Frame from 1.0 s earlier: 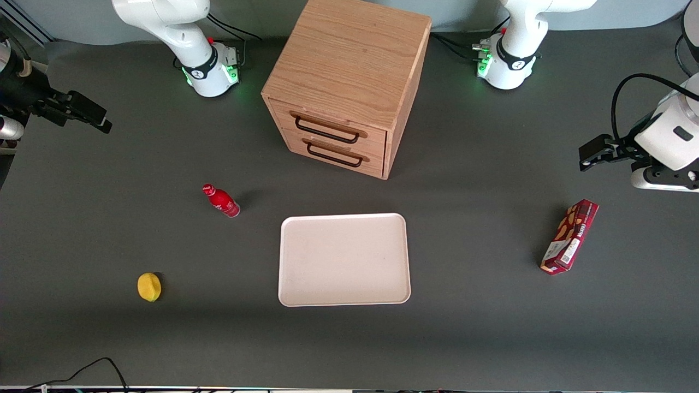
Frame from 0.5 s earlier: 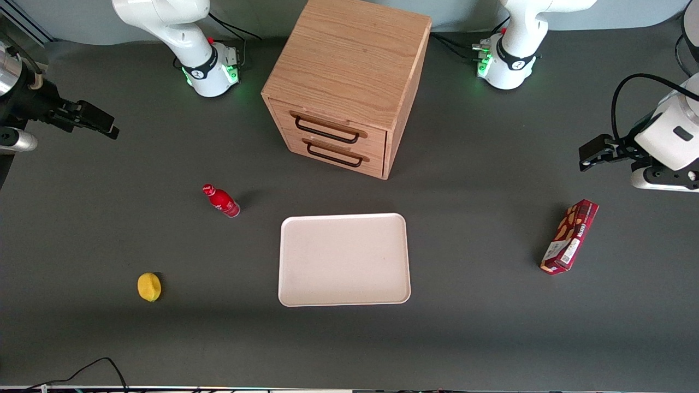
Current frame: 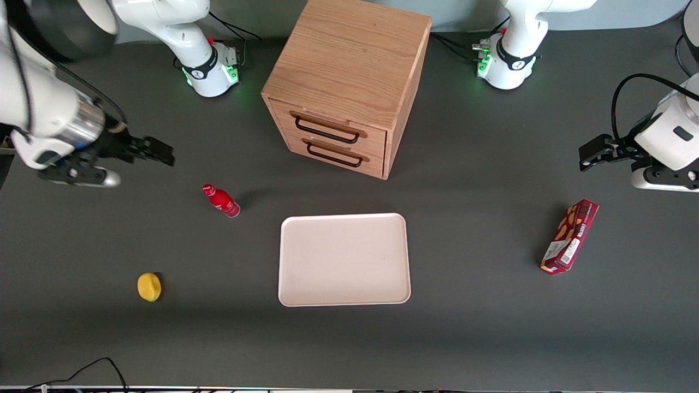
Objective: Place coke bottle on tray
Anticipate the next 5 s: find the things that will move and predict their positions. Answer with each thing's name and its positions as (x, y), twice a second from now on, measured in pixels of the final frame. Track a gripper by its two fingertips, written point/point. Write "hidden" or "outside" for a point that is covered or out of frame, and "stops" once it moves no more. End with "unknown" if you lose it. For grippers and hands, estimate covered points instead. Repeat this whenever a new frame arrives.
red coke bottle: (223, 202) (223, 202) (223, 202) (218, 200) (214, 198) (198, 196) (236, 225) (281, 264) (291, 276) stops
left gripper: (174, 157)/(171, 165) (221, 193)/(217, 204) (233, 192)/(227, 202) (224, 189)/(217, 198) (214, 185)/(208, 194) (191, 180)/(187, 190) (226, 214)/(222, 224) (277, 259)/(272, 268) (271, 253)/(267, 262) (244, 225)/(239, 235) (225, 205)/(220, 215)

